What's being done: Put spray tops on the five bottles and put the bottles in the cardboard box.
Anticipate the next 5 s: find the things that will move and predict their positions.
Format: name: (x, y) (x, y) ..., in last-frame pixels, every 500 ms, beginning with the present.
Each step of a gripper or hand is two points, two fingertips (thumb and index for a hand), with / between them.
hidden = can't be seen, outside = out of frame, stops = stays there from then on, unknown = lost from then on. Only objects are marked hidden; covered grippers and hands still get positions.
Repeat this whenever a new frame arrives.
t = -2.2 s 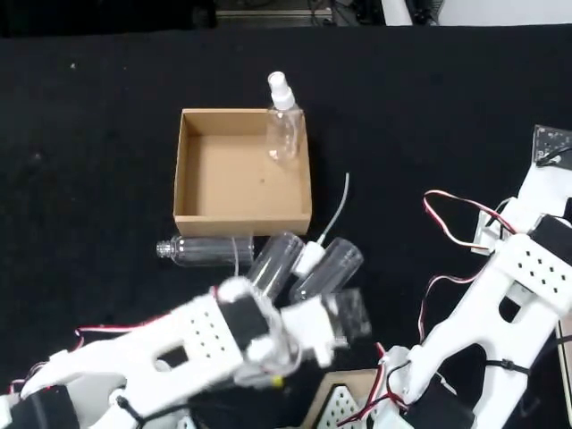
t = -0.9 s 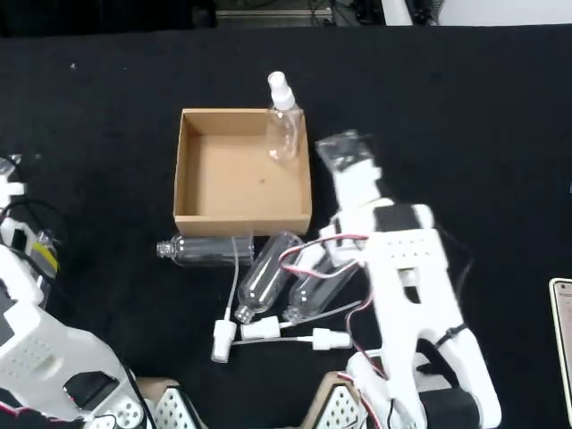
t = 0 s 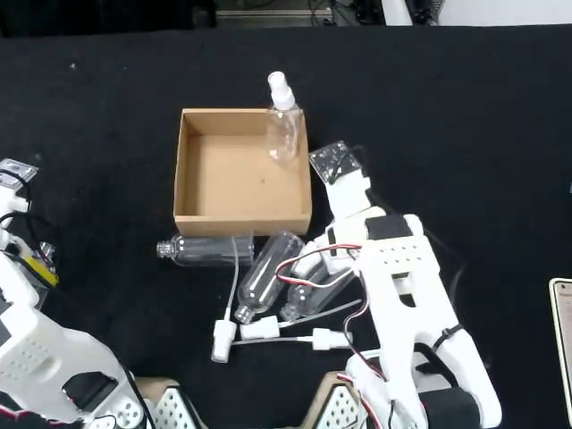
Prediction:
clear plastic bottle: (22, 267) (24, 269) (25, 270) (16, 265) (3, 256) hidden hidden hidden hidden hidden hidden
left gripper: (57, 283)/(25, 282) (63, 288)/(30, 286) (64, 289)/(31, 288) (55, 282)/(23, 283) (38, 273)/(7, 277) outside outside outside outside outside outside
right gripper: (325, 261)/(349, 251) (325, 261)/(349, 251) (325, 261)/(349, 251) (304, 278)/(320, 260) (250, 315)/(253, 291) (220, 340)/(217, 315) (223, 349)/(214, 324) (209, 344)/(202, 318) (185, 327)/(186, 298) (181, 319)/(185, 288) (171, 325)/(173, 295)

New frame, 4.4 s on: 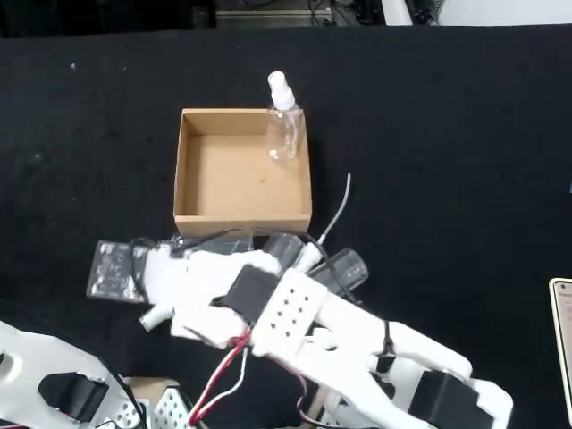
clear plastic bottle: hidden hidden hidden hidden hidden hidden hidden hidden (31, 200) (80, 194) (144, 194)
white spray top with tube: hidden hidden (195, 305) (191, 301) (186, 298) (181, 278) hidden (181, 189) (212, 148) (237, 119) (245, 107)
left gripper: outside outside outside outside outside outside outside outside (54, 175)/(9, 186) (105, 170)/(59, 182) (173, 176)/(126, 179)
right gripper: (183, 317)/(188, 287) (173, 324)/(175, 293) (164, 333)/(162, 304) (164, 341)/(155, 316) (164, 340)/(151, 322) (157, 309)/(148, 290) (156, 241)/(164, 221) (154, 189)/(182, 168) (186, 134)/(210, 117) (214, 100)/(238, 86) (225, 82)/(249, 73)

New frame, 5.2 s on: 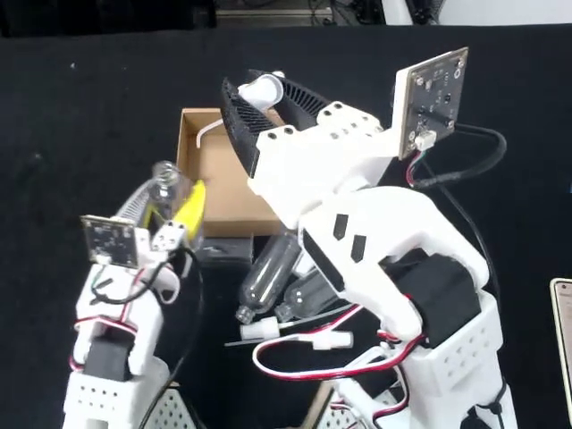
clear plastic bottle: (171, 196) (181, 192) (181, 191) (181, 192) (181, 193) (181, 192) (181, 189) (157, 176) (133, 164) (100, 165) (56, 185)
white spray top with tube: (244, 105) (220, 120) (202, 137) (200, 148) (189, 156) (178, 160) (175, 162) (149, 146) (124, 131) (108, 122) hidden
left gripper: (200, 181)/(154, 179) (214, 174)/(165, 171) (213, 174)/(165, 171) (213, 174)/(165, 171) (214, 175)/(166, 173) (213, 172)/(164, 171) (213, 164)/(159, 164) (187, 150)/(135, 154) (161, 137)/(112, 144) (124, 137)/(82, 149) (70, 159)/(45, 176)
right gripper: (224, 79)/(248, 71) (198, 98)/(222, 85) (177, 117)/(199, 103) (177, 129)/(199, 115) (168, 142)/(197, 120) (200, 149)/(235, 123) (304, 147)/(336, 130) (316, 164)/(339, 149) (328, 180)/(343, 168) (335, 189)/(345, 180) (335, 189)/(345, 180)

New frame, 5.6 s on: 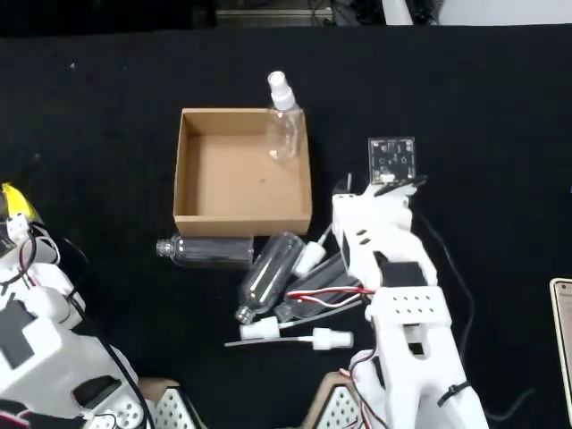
clear plastic bottle: (4, 209) (5, 211) (6, 213) (6, 216) (5, 218) (4, 220) (10, 220) (6, 218) (42, 186) (119, 135) (169, 114)
white spray top with tube: hidden hidden hidden hidden hidden hidden (1, 206) hidden (59, 138) (114, 108) (166, 90)
left gripper: (4, 184)/(0, 209) (8, 187)/(0, 211) (11, 189)/(0, 212) (14, 190)/(0, 212) (15, 189)/(0, 211) (14, 187)/(0, 211) (22, 189)/(0, 209) (11, 191)/(0, 213) (53, 150)/(25, 169) (141, 101)/(97, 108) (193, 87)/(152, 87)

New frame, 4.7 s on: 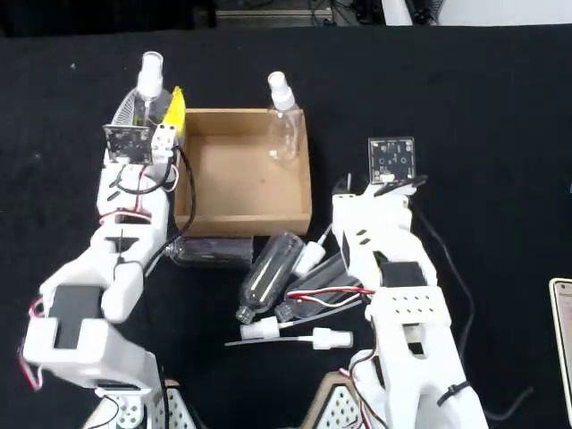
clear plastic bottle: (154, 114) (180, 114) (189, 119) (194, 123) (194, 127) (198, 130) stops
white spray top with tube: (150, 88) (176, 91) (184, 95) (189, 98) (190, 102) (195, 104) stops
left gripper: (177, 87)/(135, 88) (203, 87)/(163, 86) (211, 94)/(171, 95) (214, 99)/(176, 99) (216, 104)/(179, 104) (227, 106)/(183, 103) (241, 114)/(183, 106) (233, 72)/(175, 65) (217, 54)/(151, 49) (199, 166)/(161, 180) (180, 237)/(157, 262)
human hand: outside outside (189, 421)/(197, 427) (201, 410)/(213, 425) (208, 415)/(215, 427) (199, 412)/(208, 425) (192, 411)/(200, 426) outside outside outside outside

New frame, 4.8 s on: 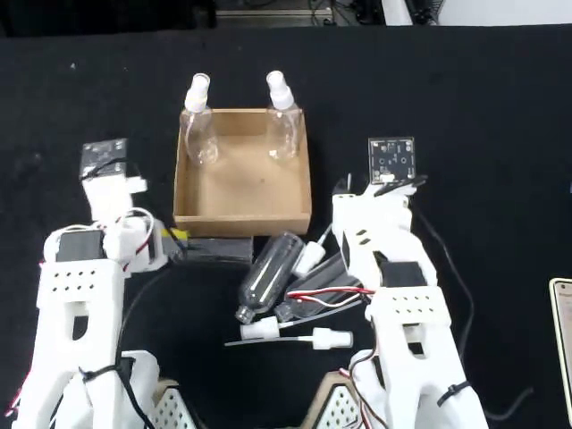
clear plastic bottle: (207, 250) (204, 258) (204, 262) (203, 262) (188, 261) (155, 261) (162, 253) (162, 255) (160, 266) (154, 269) (154, 269)
left gripper: (189, 234)/(166, 259) (166, 241)/(144, 265) (163, 241)/(140, 266) (211, 248)/(183, 272) (200, 249)/(173, 274) (148, 242)/(124, 269) (145, 219)/(115, 264) (152, 218)/(113, 272) (152, 224)/(110, 274) (126, 227)/(86, 265) (142, 232)/(92, 247)

